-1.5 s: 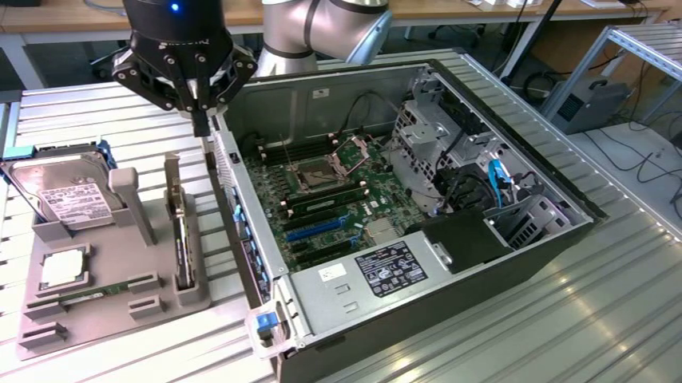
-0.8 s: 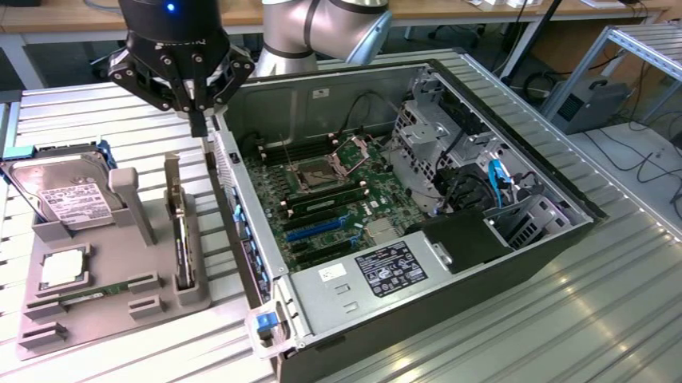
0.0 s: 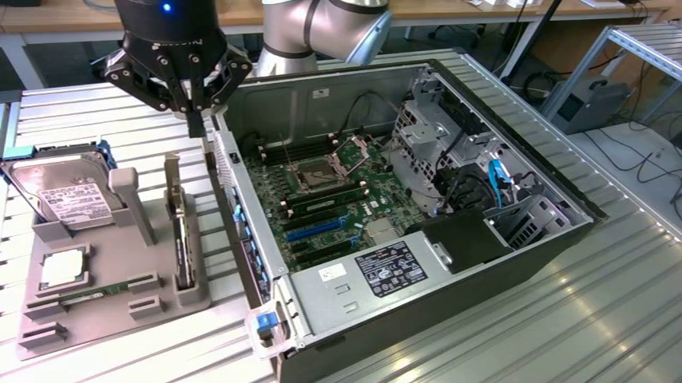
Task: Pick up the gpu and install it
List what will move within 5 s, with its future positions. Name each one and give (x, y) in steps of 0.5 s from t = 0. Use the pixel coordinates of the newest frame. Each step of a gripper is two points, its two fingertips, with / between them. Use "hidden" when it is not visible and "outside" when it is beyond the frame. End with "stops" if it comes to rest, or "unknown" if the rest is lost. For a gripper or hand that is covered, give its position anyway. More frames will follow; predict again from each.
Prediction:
gripper: (198, 132)/(197, 132) (197, 132)/(196, 132) (196, 132)/(195, 132) (193, 133)/(193, 133) (191, 133)/(191, 133) (190, 133)/(189, 133) (188, 134)/(187, 134) (186, 134)/(186, 134) (184, 134)/(183, 134) stops

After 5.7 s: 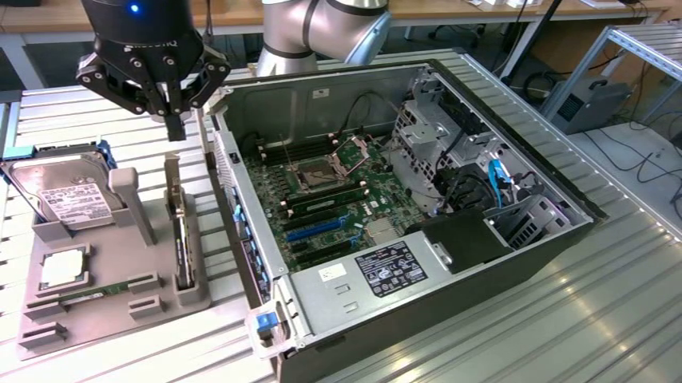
gripper: (178, 135)/(177, 135) (177, 135)/(176, 135) (175, 136)/(174, 136) (173, 136)/(172, 136) (171, 136)/(170, 136) (169, 137)/(168, 137) (167, 137)/(166, 137) (165, 137)/(164, 137) (162, 138)/(162, 138) (160, 138)/(160, 138) (155, 139)/(155, 139)

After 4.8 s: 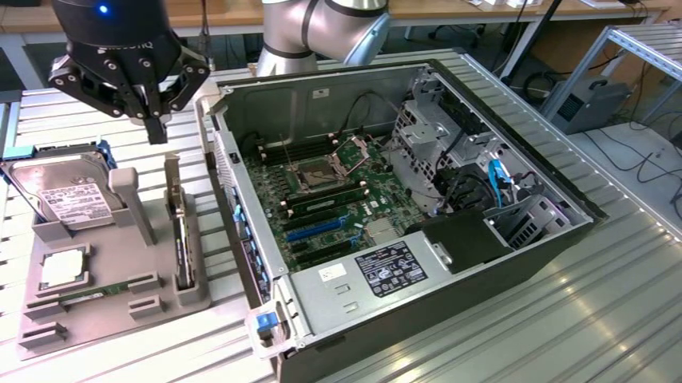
gripper: (159, 138)/(159, 138) (155, 139)/(155, 139) (155, 140)/(155, 140) (172, 141)/(139, 146) (174, 152)/(140, 157) (175, 156)/(142, 161) (176, 160)/(143, 165) (178, 168)/(146, 173) (181, 178)/(150, 183) stops

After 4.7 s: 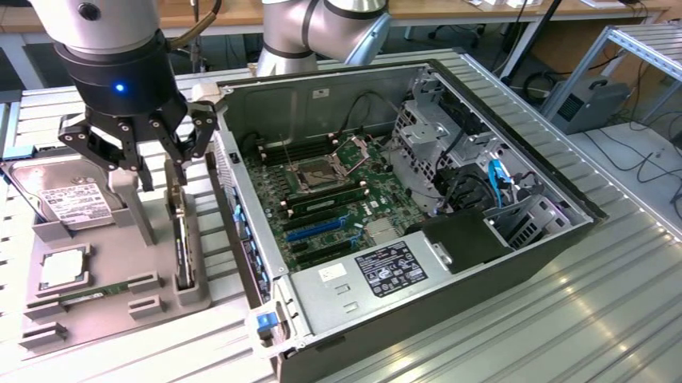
gripper: (182, 180)/(151, 186) (182, 181)/(151, 186) (182, 182)/(151, 187) (183, 187)/(153, 192) (184, 191)/(155, 196) (186, 196)/(157, 201) stops

